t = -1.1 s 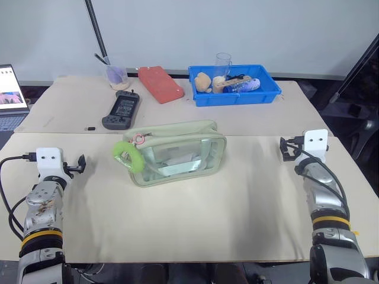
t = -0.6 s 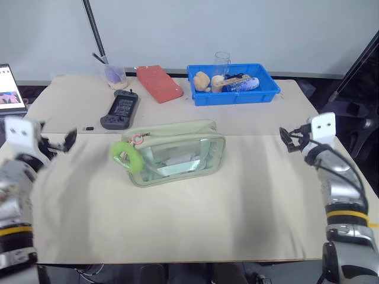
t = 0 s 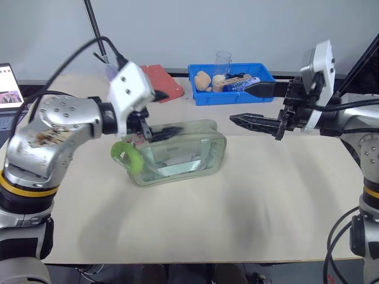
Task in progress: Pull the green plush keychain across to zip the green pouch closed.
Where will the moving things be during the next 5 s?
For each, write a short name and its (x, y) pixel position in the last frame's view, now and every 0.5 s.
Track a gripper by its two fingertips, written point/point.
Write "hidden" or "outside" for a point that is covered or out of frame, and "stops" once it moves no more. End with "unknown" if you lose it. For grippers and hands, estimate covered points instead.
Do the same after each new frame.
green pouch with clear window: (176, 153) (176, 153) (182, 154) (185, 155) (184, 155) (183, 155) (183, 154) (181, 155) stops
green plush ring keychain: (129, 156) (130, 156) (129, 151) (129, 150) (129, 150) (130, 149) (131, 149) (126, 149) (121, 149) (125, 141) (136, 122)
left gripper: (182, 129)/(169, 96) (174, 149)/(170, 132) (176, 146)/(174, 141) (177, 149)/(176, 143) (182, 153)/(181, 137) (193, 160)/(193, 128) (195, 157)/(193, 116) (166, 157)/(157, 124) (139, 164)/(125, 141) (132, 149)/(123, 138) (140, 131)/(133, 120)
right gripper: (229, 118)/(243, 89) (224, 126)/(239, 99) (223, 127)/(237, 99) (224, 134)/(236, 104) (225, 141)/(234, 118) (225, 148)/(229, 136) (225, 152)/(227, 147) (223, 151)/(225, 146) stops

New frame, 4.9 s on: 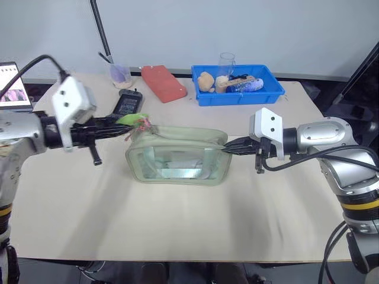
green plush ring keychain: (131, 120) (155, 130) (156, 131) (155, 130) (155, 130) (158, 131) (155, 130) (155, 124) (166, 109) (190, 116) (248, 126)
left gripper: (134, 127)/(127, 118) (160, 144)/(157, 125) (140, 151)/(128, 122) (136, 151)/(130, 145) (136, 150)/(130, 145) (138, 151)/(132, 146) (138, 151)/(132, 146) (140, 150)/(133, 144) (138, 152)/(132, 146) (135, 151)/(129, 145) (133, 150)/(127, 144)
right gripper: (221, 150)/(223, 146) (219, 150)/(221, 146) (219, 150)/(221, 146) (219, 149)/(221, 144) (220, 147)/(223, 124) (153, 150)/(158, 115) (151, 142)/(155, 125) (149, 131)/(155, 122) (159, 115)/(165, 107) (183, 121)/(188, 114) (239, 130)/(245, 125)

